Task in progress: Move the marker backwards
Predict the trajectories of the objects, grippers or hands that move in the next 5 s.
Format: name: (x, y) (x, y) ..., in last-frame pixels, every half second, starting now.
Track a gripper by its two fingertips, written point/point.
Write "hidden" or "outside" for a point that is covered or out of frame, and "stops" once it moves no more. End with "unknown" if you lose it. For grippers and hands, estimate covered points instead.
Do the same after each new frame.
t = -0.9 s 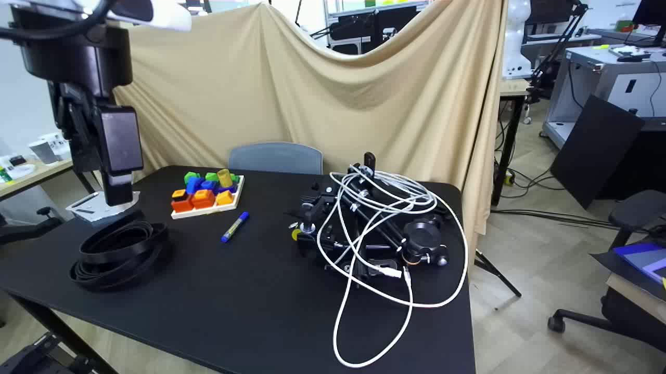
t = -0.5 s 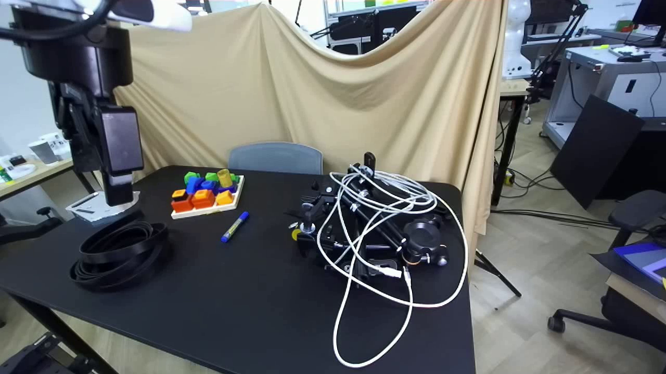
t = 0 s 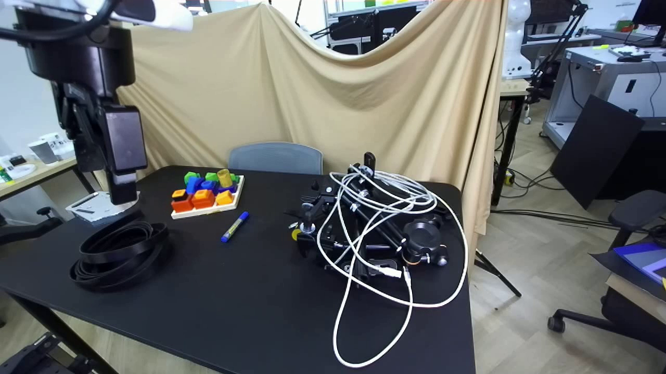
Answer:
black robot gripper: (125, 202)/(92, 169) (166, 215)/(128, 199) (188, 212)/(151, 200) (208, 207)/(174, 200) (229, 203)/(197, 199) (233, 209)/(207, 207) (237, 214)/(218, 215) (240, 220)/(227, 222) (240, 222)/(232, 223) (238, 223)/(233, 224) (229, 223)/(225, 224)

